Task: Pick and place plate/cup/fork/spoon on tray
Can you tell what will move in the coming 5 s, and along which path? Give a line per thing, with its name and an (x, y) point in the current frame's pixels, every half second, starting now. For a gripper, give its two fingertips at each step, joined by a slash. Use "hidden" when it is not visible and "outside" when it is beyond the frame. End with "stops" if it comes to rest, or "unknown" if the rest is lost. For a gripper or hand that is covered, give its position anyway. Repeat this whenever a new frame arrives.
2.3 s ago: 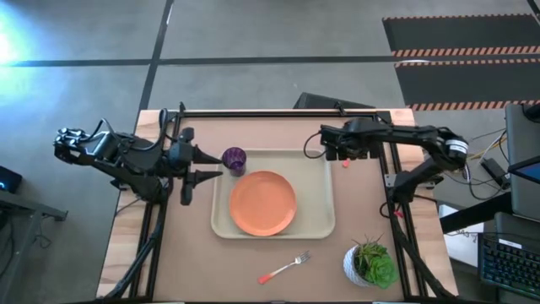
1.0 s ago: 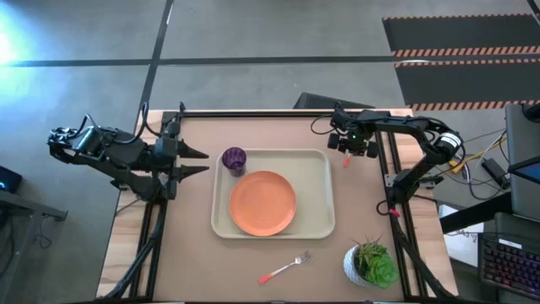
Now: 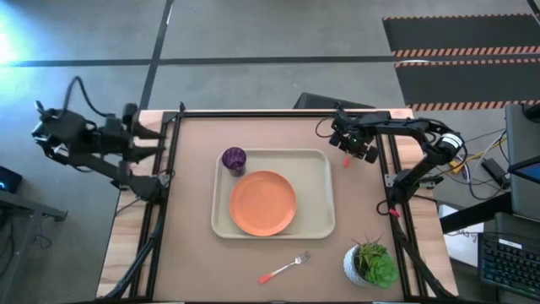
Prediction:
spoon with orange handle: (350, 150) (352, 150) (339, 144) (314, 136) (305, 133) stops
robot's right gripper: (344, 151)/(349, 154) (347, 154)/(347, 154) (339, 141)/(339, 141) (327, 155)/(327, 155) (319, 143)/(319, 143) (305, 151)/(305, 151) (304, 170)/(304, 170) (294, 136)/(295, 136) (290, 139)/(290, 139) (294, 131)/(298, 130) (301, 132)/(305, 131)

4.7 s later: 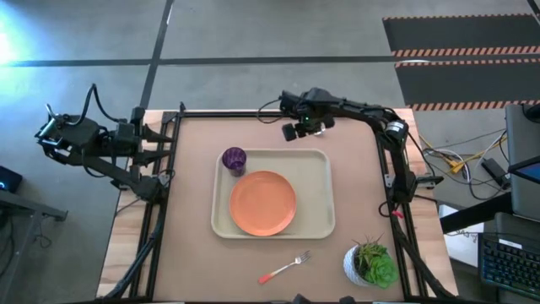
robot's left gripper: (176, 142)/(176, 151) (177, 142)/(176, 151) (180, 140)/(180, 149) (189, 142)/(189, 151) stops
robot's right gripper: (303, 135)/(307, 133) (300, 135)/(304, 133) (312, 126)/(314, 123) (303, 132)/(305, 128) (300, 136)/(302, 132) (299, 134)/(300, 131) (302, 139)/(304, 136) (295, 132)/(296, 129) (301, 131)/(302, 127) (299, 134)/(299, 130) (299, 133)/(299, 133)

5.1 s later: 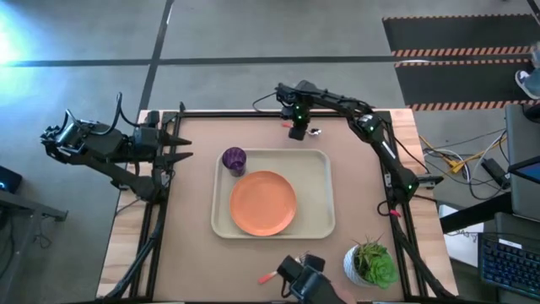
spoon with orange handle: (301, 128) (298, 137) (300, 152) (306, 177) (303, 182) (306, 188) (315, 203) (320, 205) (326, 205) hidden (308, 201)
robot's left gripper: (192, 143)/(193, 152) (191, 143)/(192, 152) (189, 143)/(190, 152) (185, 141)/(185, 150) (182, 140)/(183, 149) (179, 138)/(180, 147) (175, 136)/(176, 146) (178, 136)/(179, 145) (183, 134)/(185, 143) (186, 133)/(188, 141) (195, 137)/(198, 145)
robot's right gripper: (298, 132)/(298, 132) (292, 128)/(292, 128) (297, 150)/(297, 150) (306, 187)/(306, 187) (299, 174)/(299, 173) (310, 189)/(310, 189) (315, 202)/(316, 202) (317, 213)/(317, 213) (326, 204)/(325, 204) (297, 189)/(296, 189) (307, 196)/(307, 196)

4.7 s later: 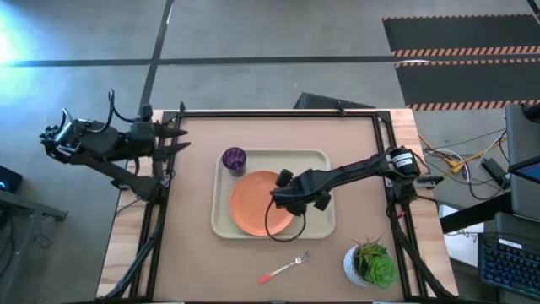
spoon with orange handle: hidden (308, 201) (310, 212) (320, 213) (321, 207) (318, 203) stops
robot's left gripper: (189, 134)/(191, 142) (201, 137)/(203, 146) (204, 135)/(207, 144) (211, 138)/(214, 146) (216, 140)/(219, 149) (215, 139)/(217, 147) (215, 138)/(218, 147) (214, 138)/(217, 146) (206, 138)/(209, 146) (198, 134)/(201, 142) (188, 127)/(191, 136)
robot's right gripper: (298, 190)/(298, 190) (308, 201)/(307, 201) (306, 212)/(306, 212) (319, 215)/(319, 214) (316, 205)/(316, 205) (314, 203)/(314, 203) (312, 200)/(310, 199) (300, 180)/(301, 177) (286, 212)/(289, 210) (289, 268)/(292, 267) (283, 288)/(287, 288)

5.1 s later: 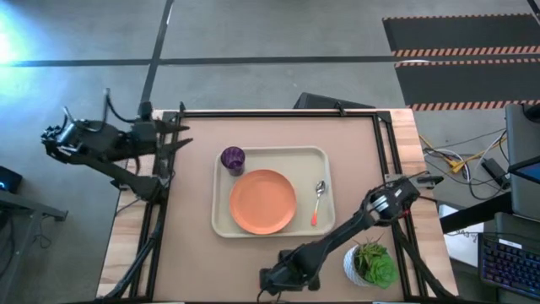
robot's left gripper: (182, 124)/(185, 133) (164, 116)/(166, 124) (167, 118)/(169, 127) (170, 120)/(172, 129) (167, 118)/(170, 127) (163, 117)/(166, 125) (162, 116)/(165, 125) stops
robot's right gripper: (281, 294)/(285, 294) (265, 290)/(269, 291) (259, 295)/(262, 295) (255, 287)/(260, 288) (263, 297)/(270, 299) (276, 272)/(283, 275) (278, 275)/(282, 276) (283, 270)/(285, 270) (288, 280)/(289, 280) (284, 273)/(291, 272) (296, 263)/(298, 253)

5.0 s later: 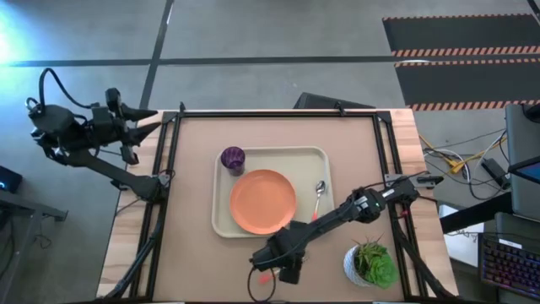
fork with orange handle: (284, 268) (284, 268) (284, 268) (284, 268) (286, 252) (287, 237) (290, 227) (302, 237) hidden (299, 202) (319, 198)
robot's left gripper: (159, 113)/(162, 122) (172, 117)/(175, 125) (176, 121)/(178, 130) (168, 118)/(170, 126) (170, 119)/(172, 128) (169, 118)/(171, 126) (167, 117)/(169, 125) (163, 115)/(164, 123) (163, 114)/(165, 123) (161, 108)/(163, 116) (167, 106)/(171, 113)
robot's right gripper: (296, 263)/(298, 253) (294, 268)/(292, 259) (278, 276)/(277, 267) (282, 277)/(279, 269) (282, 275)/(281, 273) (282, 276)/(282, 276) (285, 219)/(285, 219) (295, 234)/(295, 234) (296, 227)/(296, 227) (292, 200)/(292, 200) (322, 195)/(322, 195)

